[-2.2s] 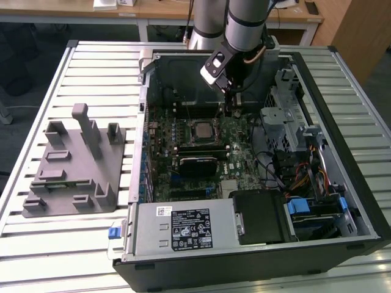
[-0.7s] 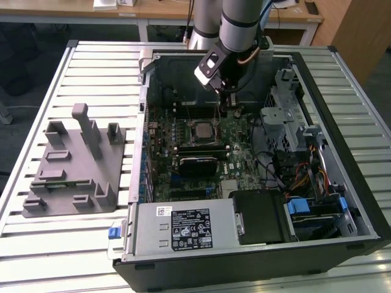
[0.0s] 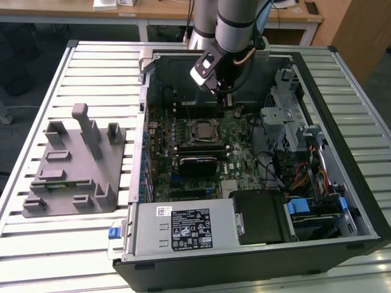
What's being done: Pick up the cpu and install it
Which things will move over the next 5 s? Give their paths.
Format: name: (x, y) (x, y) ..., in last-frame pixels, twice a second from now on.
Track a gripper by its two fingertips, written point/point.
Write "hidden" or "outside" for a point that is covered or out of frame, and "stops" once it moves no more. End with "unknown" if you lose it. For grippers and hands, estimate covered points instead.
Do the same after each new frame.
metal CPU socket lever: (214, 110) (214, 111) (213, 111) (212, 112) (211, 112) (209, 114) (207, 115) (206, 116) (204, 118) (203, 119) (203, 121)
gripper: (218, 136)/(217, 135) (215, 136)/(215, 136) (212, 136)/(212, 136) (210, 137)/(210, 137) (207, 138)/(207, 137) (203, 139)/(203, 139) (198, 141)/(198, 140) (195, 142)/(195, 142) (193, 144)/(193, 144) (192, 146)/(192, 146) (190, 148)/(190, 148)

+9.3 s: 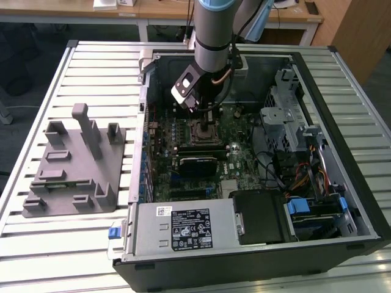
gripper: (199, 148)/(199, 147) (199, 146)/(199, 146) (199, 144)/(199, 143) (199, 141)/(199, 141) (199, 139)/(199, 138) (200, 135)/(200, 134) (200, 131)/(200, 130) (200, 126)/(200, 125) stops

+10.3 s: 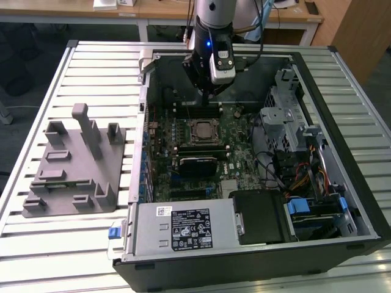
gripper: (199, 126)/(198, 126) (200, 126)/(199, 126) (200, 126)/(199, 126) (200, 126)/(199, 126) (200, 126)/(199, 126) (200, 126)/(199, 126) (200, 126)/(199, 126) (197, 126)/(196, 126) (191, 126)/(190, 126) (182, 127)/(182, 127) (177, 128)/(177, 128)

